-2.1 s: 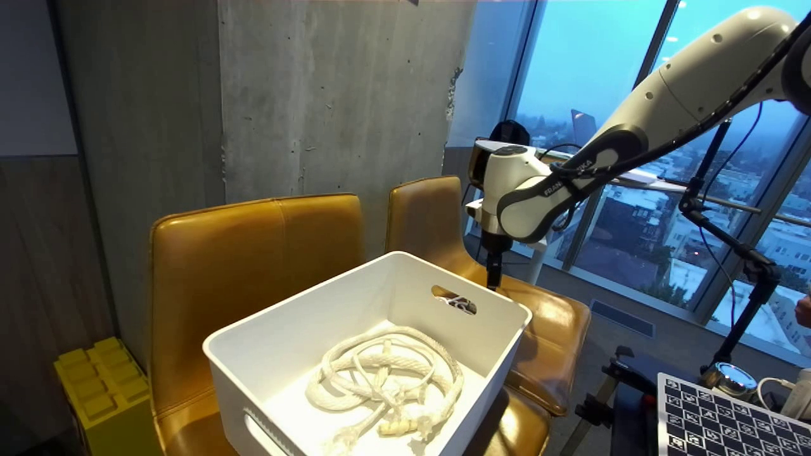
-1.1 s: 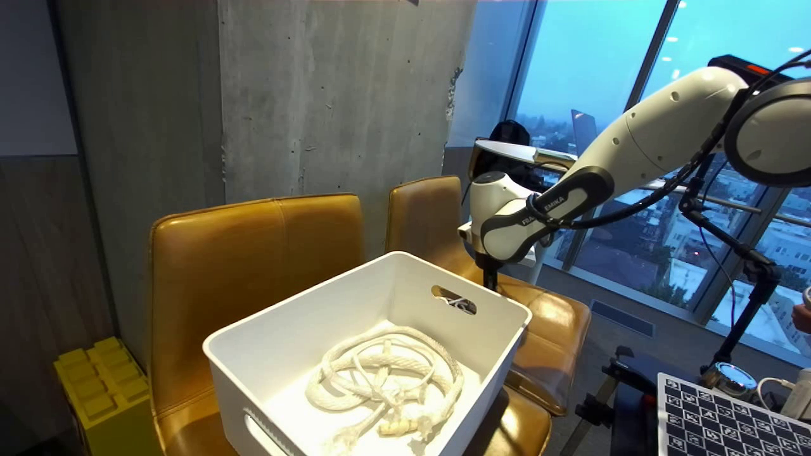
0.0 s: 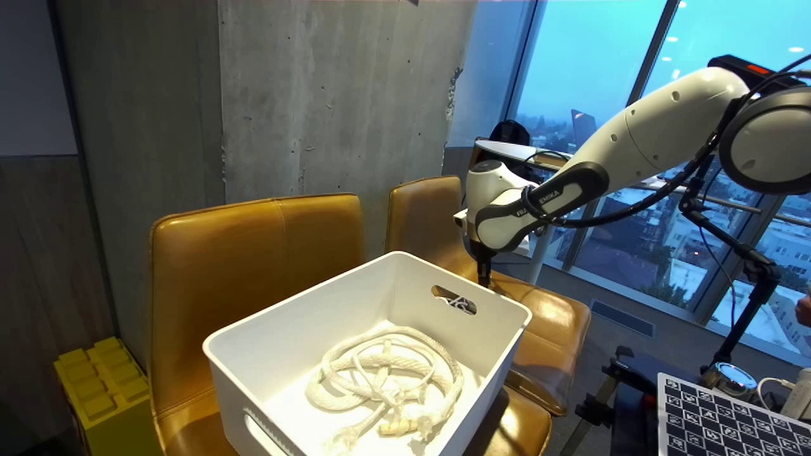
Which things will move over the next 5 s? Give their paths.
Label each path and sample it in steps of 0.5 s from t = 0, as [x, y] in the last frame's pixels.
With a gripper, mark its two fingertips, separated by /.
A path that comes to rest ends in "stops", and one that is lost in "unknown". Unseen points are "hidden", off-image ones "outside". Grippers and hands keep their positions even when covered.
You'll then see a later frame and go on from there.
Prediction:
short frayed white rope: [455, 304] [455, 304] [455, 304] [455, 304] [455, 304] [455, 303] [456, 288] [454, 236] [447, 176] [454, 160] [476, 214]
gripper: [485, 282]/[485, 288] [480, 273]/[480, 291] [480, 277]/[481, 300] [474, 281]/[476, 303] [475, 290]/[477, 302] [472, 291]/[472, 292] [468, 271]/[468, 272] [469, 221]/[469, 221] [465, 159]/[465, 160] [476, 132]/[477, 133] [510, 181]/[511, 182]

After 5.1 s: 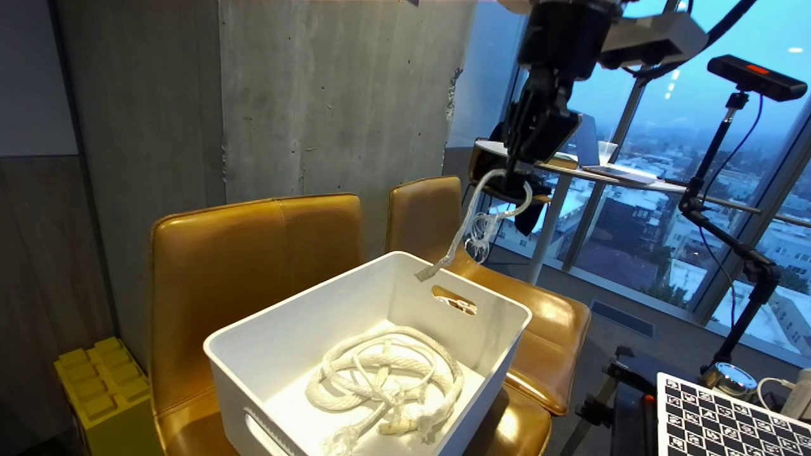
short frayed white rope: [479, 222] [451, 369] [450, 381] stops
long bundled white cord: [456, 305] [456, 305] [456, 305] [456, 305] [456, 305] [456, 305] [456, 305] [456, 305] [457, 305] [468, 288] [484, 260]
gripper: [509, 190]/[510, 190] [498, 224]/[507, 239] [518, 217]/[529, 240] [523, 223]/[529, 242] [503, 239]/[506, 258] [479, 267]/[479, 285] [468, 295]/[463, 312] [464, 323]/[458, 336] [464, 326]/[462, 330] [479, 320]/[479, 320] [490, 268]/[490, 268]

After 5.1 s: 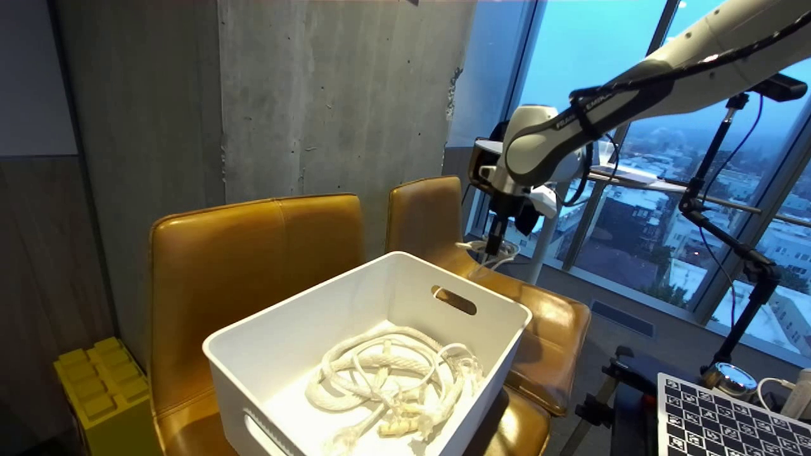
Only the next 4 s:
long bundled white cord: [487, 256] [476, 211] [463, 160] [466, 111] [462, 128] [447, 138] [426, 154] [380, 338] [372, 390]
gripper: [490, 258]/[490, 258] [477, 209]/[477, 209] [461, 160]/[461, 160] [466, 102]/[466, 102] [470, 127]/[470, 127] [456, 134]/[456, 134] [433, 144]/[433, 144] [427, 155]/[424, 164] [433, 150]/[424, 174]

